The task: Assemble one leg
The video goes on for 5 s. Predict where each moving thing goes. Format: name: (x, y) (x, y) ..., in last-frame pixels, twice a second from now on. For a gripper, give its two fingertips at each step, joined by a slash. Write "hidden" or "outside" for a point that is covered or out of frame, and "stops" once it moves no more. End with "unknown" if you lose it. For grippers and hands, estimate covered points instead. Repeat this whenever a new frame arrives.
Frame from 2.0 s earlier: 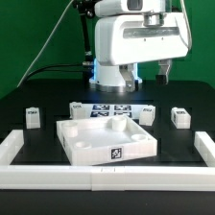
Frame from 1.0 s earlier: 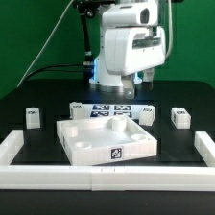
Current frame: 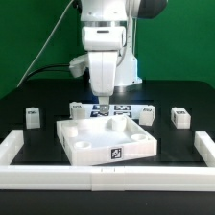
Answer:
white square tabletop: (104, 140) (104, 140) (104, 140) (104, 140) (102, 141) (108, 143) (122, 146) (159, 153) stops
gripper: (104, 110)/(104, 102) (101, 114)/(98, 105) (98, 127)/(93, 116) (98, 131)/(94, 121) (97, 127)/(96, 126) (99, 127)/(98, 126) (129, 131)/(129, 130) (153, 138)/(153, 137) (155, 139)/(153, 136) (156, 145)/(151, 131) (156, 141)/(153, 128)

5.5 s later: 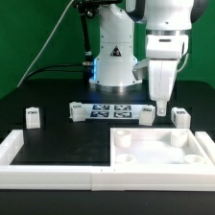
white table leg with tags: (181, 118) (181, 118) (181, 118) (181, 118) (181, 118) (181, 118) (181, 118) (181, 116) (183, 111) (183, 107) (183, 104)
gripper: (162, 114)/(165, 105) (158, 114)/(169, 106) (160, 113)/(185, 108) (169, 112)/(196, 109) (168, 111)/(195, 109) (165, 112)/(191, 111) (166, 116)/(192, 114) (174, 115)/(185, 115) (174, 115)/(185, 115) (176, 98)/(188, 97) (179, 101)/(191, 100)

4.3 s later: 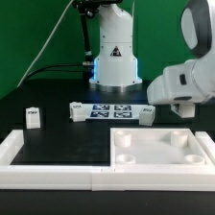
white table leg with tags: (183, 107) (183, 105) (184, 101) (187, 93) (189, 95) (191, 97) (194, 106) (195, 113) (195, 119) (197, 126) (199, 133)
gripper: (177, 104)/(189, 103) (176, 98)/(188, 96) (173, 96)/(186, 96) (181, 89)/(195, 88) (185, 91)/(200, 89) (185, 92)/(200, 91) (181, 97)/(198, 95) (185, 111)/(202, 109) (182, 113)/(199, 112) (186, 122)/(202, 120) (186, 128)/(203, 127)

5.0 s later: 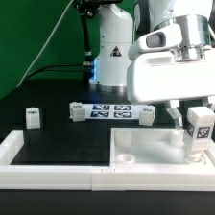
white table leg with tags: (199, 133) (199, 135) (198, 137) (198, 139) (198, 139) (198, 139) (198, 139) (198, 139) (198, 140) stops
gripper: (186, 128)/(203, 127) (187, 136)/(203, 134) (187, 136)/(203, 135) (177, 137)/(213, 134) (178, 119)/outside (179, 122)/outside (176, 127)/(213, 121) (186, 125)/(207, 122) (188, 125)/(207, 124) (193, 123)/(211, 126) (198, 123)/(211, 128)

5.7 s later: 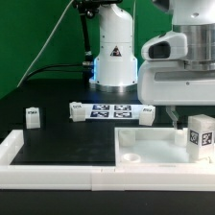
gripper: (184, 128)/outside (185, 133)/outside (184, 134)/(213, 129) (191, 133)/(208, 131) (190, 132)/(208, 134) (194, 131)/(205, 136) (192, 129)/(213, 138) (186, 132)/outside (180, 137)/outside (191, 136)/(210, 134) (190, 135)/(209, 135)

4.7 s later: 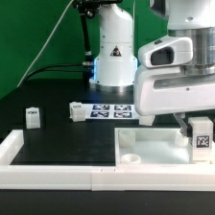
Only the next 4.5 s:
gripper: (191, 136)/(210, 134) (190, 134)/(208, 136) (195, 133)/(206, 139) (194, 131)/(208, 141) (186, 132)/outside (180, 135)/outside (187, 136)/(212, 134) (190, 135)/(209, 135) (192, 133)/(207, 138) (197, 133)/(203, 139)

